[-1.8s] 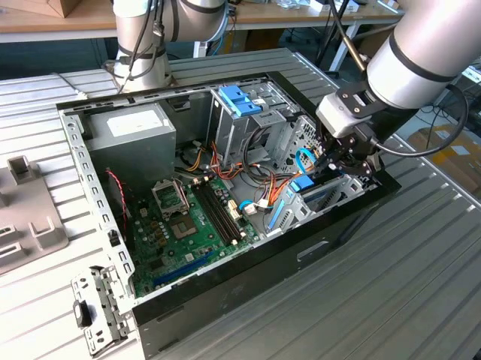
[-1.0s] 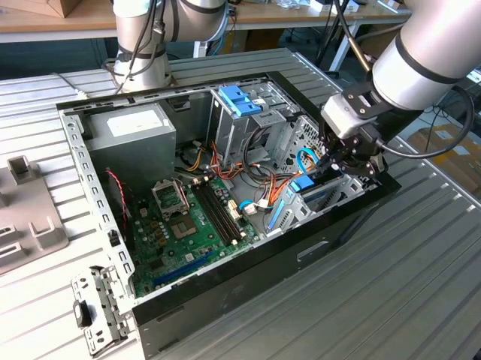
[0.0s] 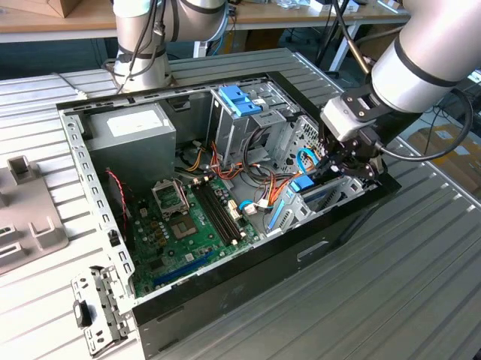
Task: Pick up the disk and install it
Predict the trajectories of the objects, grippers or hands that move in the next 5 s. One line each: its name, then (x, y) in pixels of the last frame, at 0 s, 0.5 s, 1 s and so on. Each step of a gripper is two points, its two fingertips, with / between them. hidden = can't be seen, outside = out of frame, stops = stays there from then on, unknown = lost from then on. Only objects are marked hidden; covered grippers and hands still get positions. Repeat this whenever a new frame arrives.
gripper: (325, 165)/(327, 168) (324, 166)/(326, 169) (324, 166)/(327, 170) (325, 160)/(330, 167) (326, 158)/(329, 164) (325, 161)/(325, 161) (323, 165)/(324, 165) (323, 166)/(323, 167) (326, 165)/(326, 165) (331, 160)/(331, 160) (336, 154)/(337, 154)

